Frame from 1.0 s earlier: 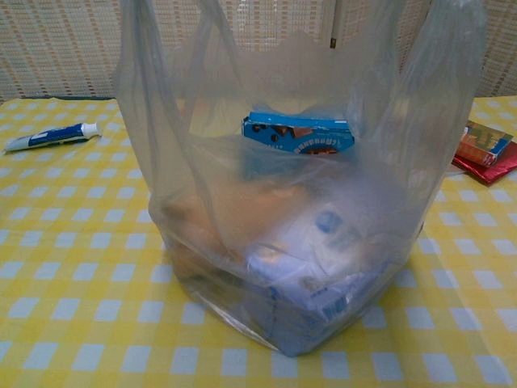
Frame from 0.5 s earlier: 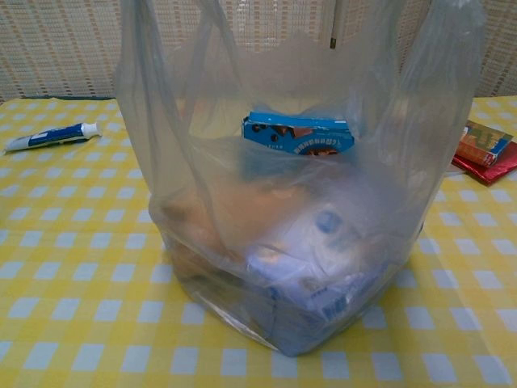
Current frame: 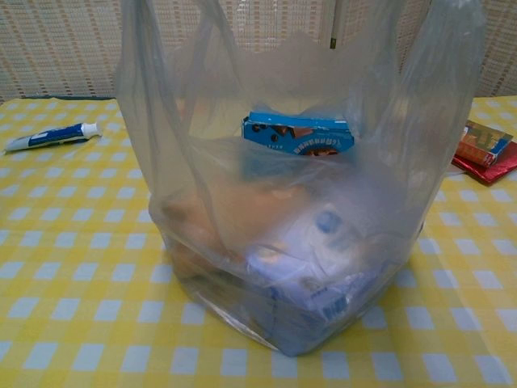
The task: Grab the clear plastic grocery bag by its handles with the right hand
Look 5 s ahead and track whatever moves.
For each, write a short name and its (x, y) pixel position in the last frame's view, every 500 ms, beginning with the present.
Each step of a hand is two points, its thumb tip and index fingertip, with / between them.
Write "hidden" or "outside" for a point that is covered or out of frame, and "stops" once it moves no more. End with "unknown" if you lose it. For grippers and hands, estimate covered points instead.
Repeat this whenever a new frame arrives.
clear plastic grocery bag: (296, 170) (297, 169) (298, 169) (296, 170) (292, 171) (292, 173) (291, 175) (286, 179) (279, 185) (276, 187) (272, 186)
right robot hand: outside (515, 202)/(487, 6) (514, 198)/(442, 4) (503, 179)/(387, 2) (477, 161)/(352, 1) (433, 171)/(314, 3) (388, 163)/(272, 3) (333, 162)/(230, 11) (275, 176)/(188, 27) (226, 181)/(149, 33) (193, 159)/(130, 21)

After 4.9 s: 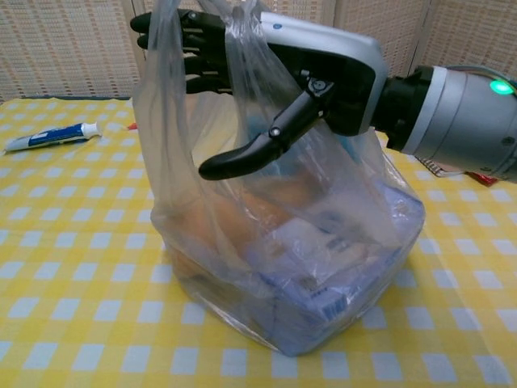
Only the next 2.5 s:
clear plastic grocery bag: (272, 186) (272, 185) (274, 184) (283, 180) (296, 176) (301, 172)
right robot hand: (200, 171)/(131, 23) (168, 114)/(126, 14) (147, 62)/(129, 4) (180, 11)/(176, 0) (219, 0)/(222, 0) outside

